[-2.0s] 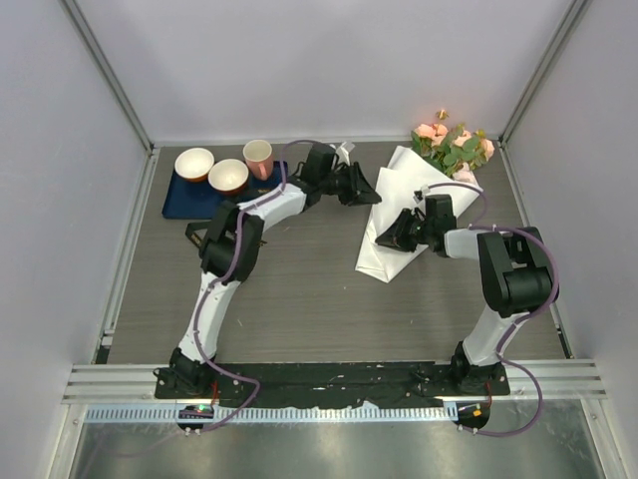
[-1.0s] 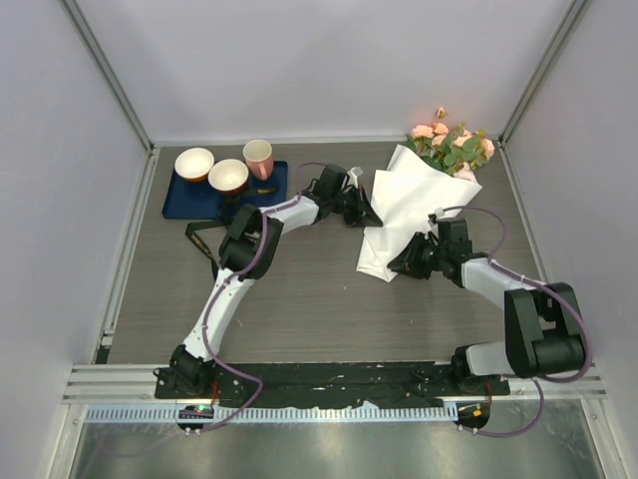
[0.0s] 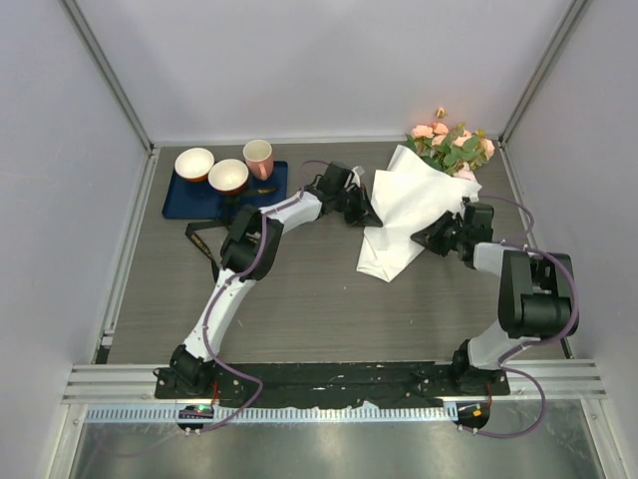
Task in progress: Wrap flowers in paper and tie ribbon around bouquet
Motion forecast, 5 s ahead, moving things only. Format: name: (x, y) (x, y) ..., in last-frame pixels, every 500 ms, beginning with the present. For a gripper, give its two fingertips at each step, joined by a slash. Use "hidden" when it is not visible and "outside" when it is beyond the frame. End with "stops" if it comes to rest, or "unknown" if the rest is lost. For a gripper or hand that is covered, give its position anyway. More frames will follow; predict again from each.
pink flower bouquet in white paper: (423, 194) (423, 194) (423, 194) (423, 194) (423, 195) (423, 199) (423, 199) (424, 200) (429, 199) (432, 199) (435, 200)
robot's left gripper: (382, 226)/(382, 226) (382, 226)/(382, 226) (382, 226)/(382, 226) (382, 227)/(382, 227) (382, 228)/(384, 227) (379, 238)/(388, 233) (370, 231)/(384, 227) (372, 246)/(377, 244) (385, 249)/(385, 249) (388, 248)/(388, 248) (388, 244)/(388, 244)
robot's right gripper: (413, 236)/(413, 237) (437, 234)/(437, 235) (463, 216)/(464, 217) (486, 195)/(486, 196) (465, 216)/(474, 235) (410, 241)/(422, 256) (421, 234)/(432, 249) (431, 232)/(442, 245) (427, 222)/(440, 239) (419, 247)/(430, 262) (434, 260)/(445, 274)

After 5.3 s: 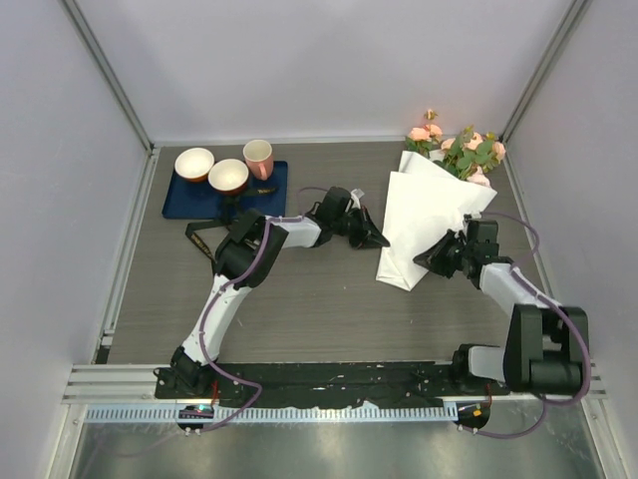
black ribbon with gold lettering: (228, 241) (228, 241) (228, 241) (228, 241) (228, 241) (228, 241) (229, 241) (247, 250) (290, 270) (296, 275) (294, 278)
robot's left gripper: (388, 244)/(388, 244) (388, 244)/(388, 244) (384, 244)/(391, 239) (308, 229)/(322, 224) (215, 290)/(239, 266) (220, 294)/(239, 273) (182, 300)/(199, 267) (186, 285)/(207, 254) (224, 280)/(245, 255) (251, 265)/(262, 253) (247, 268)/(247, 268)
robot's right gripper: (416, 259)/(416, 259) (423, 273)/(423, 273) (419, 275)/(420, 276) (403, 234)/(421, 241) (284, 237)/(307, 235) (250, 255)/(272, 253) (231, 257)/(251, 251) (303, 280)/(303, 280) (311, 273)/(335, 264) (287, 255)/(306, 241) (295, 250)/(295, 250)

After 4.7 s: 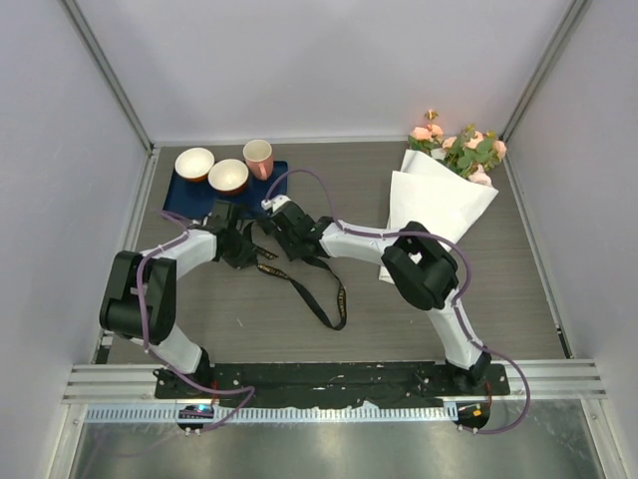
black ribbon with gold lettering: (296, 275) (291, 281) (327, 268) (337, 272) (343, 279) (343, 283) (348, 278) stops
robot's left gripper: (255, 262)/(255, 261) (231, 250)/(231, 250) (224, 238)/(224, 238) (263, 281)/(284, 264) (208, 270)/(228, 251) (177, 241)/(177, 241) (184, 216)/(185, 216) (200, 218)/(220, 198) (351, 209)/(372, 202) (384, 225)/(403, 216) (395, 222)/(395, 222)
robot's right gripper: (291, 251)/(299, 245) (326, 261)/(326, 261) (465, 252)/(465, 252) (543, 292)/(543, 293) (530, 286)/(530, 286) (526, 289)/(526, 289) (539, 280)/(539, 280) (528, 256)/(545, 281) (444, 229)/(465, 250) (441, 225)/(456, 246) (433, 219)/(443, 238)

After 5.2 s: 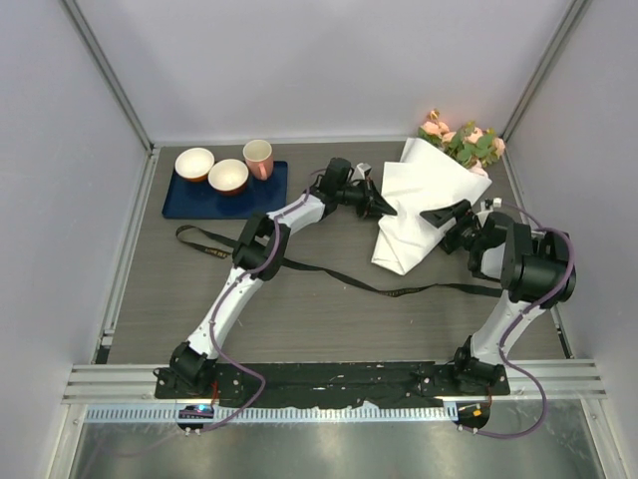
pink flower bouquet in white paper: (435, 190) (433, 191) (429, 195) (413, 206) (395, 222) (376, 235) (360, 246) stops
robot's left gripper: (396, 214)/(396, 214) (397, 213)/(397, 213) (390, 222)/(390, 222) (376, 236)/(376, 236) (362, 253)/(362, 253) (344, 276)/(344, 276) (328, 289)/(328, 289) (311, 285)/(321, 279) (246, 260)/(263, 240) (223, 266)/(238, 242) (213, 259)/(229, 233)
robot's right gripper: (422, 214)/(429, 232) (422, 220)/(423, 223) (418, 224)/(418, 224) (402, 242)/(402, 242) (387, 258)/(388, 258) (368, 275)/(369, 276) (359, 284)/(361, 285) (381, 278)/(406, 290) (489, 283)/(503, 311) (500, 285)/(509, 304) (507, 285)/(507, 285)

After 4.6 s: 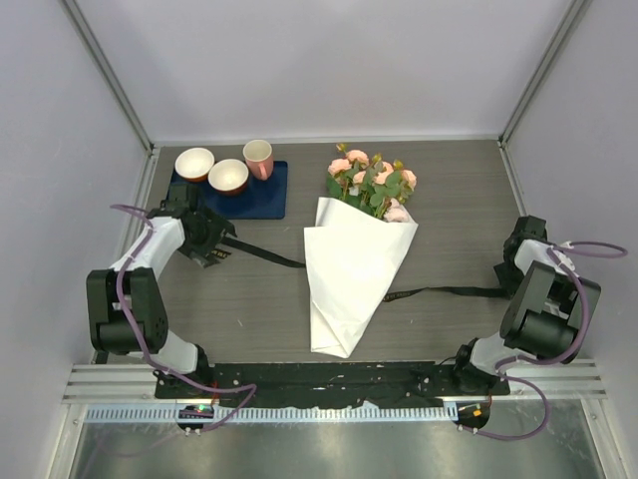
black ribbon with gold lettering: (350, 273) (345, 271) (340, 267) (329, 263) (311, 257) (303, 265) (299, 268) (304, 268) (309, 269) stops
robot's left gripper: (218, 260)/(234, 236) (212, 260)/(229, 235) (205, 250)/(216, 233) (207, 237)/(213, 226) (212, 237)/(212, 237) (227, 253)/(227, 253) (248, 275)/(248, 275) (276, 263)/(276, 263) (345, 231)/(345, 231) (355, 250)/(355, 250) (356, 260)/(356, 260)
robot's right gripper: (504, 285)/(510, 299) (500, 268)/(500, 268) (468, 242)/(468, 242) (429, 233)/(429, 233) (388, 222)/(388, 222) (293, 232)/(293, 232) (261, 234)/(261, 234) (275, 233)/(294, 231) (348, 262)/(367, 256) (349, 295)/(370, 282) (356, 287)/(361, 285)

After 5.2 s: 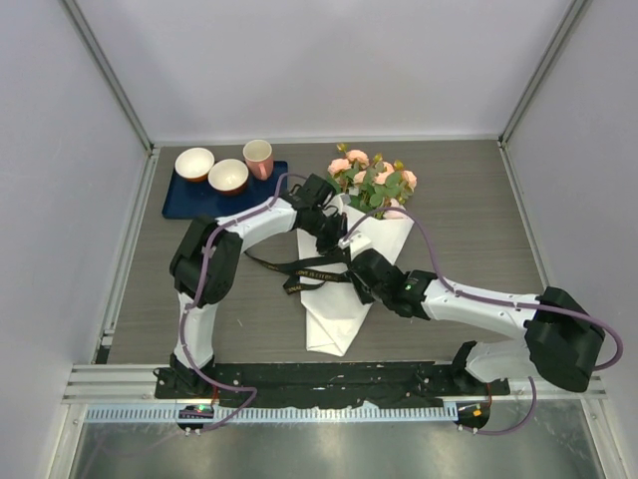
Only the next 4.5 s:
robot's left gripper: (355, 264)/(355, 264) (351, 280)/(352, 280) (352, 288)/(358, 285) (347, 286)/(356, 283) (345, 282)/(361, 276) (343, 281)/(357, 273) (346, 284)/(360, 278) (353, 282)/(353, 282) stops
robot's right gripper: (357, 285)/(357, 285) (361, 277)/(361, 277) (358, 276)/(358, 276) (358, 278)/(358, 278) (361, 281)/(361, 281) (364, 284)/(364, 284) (362, 268)/(362, 268) (359, 271)/(364, 271) (360, 278)/(366, 279) (353, 279)/(359, 288)

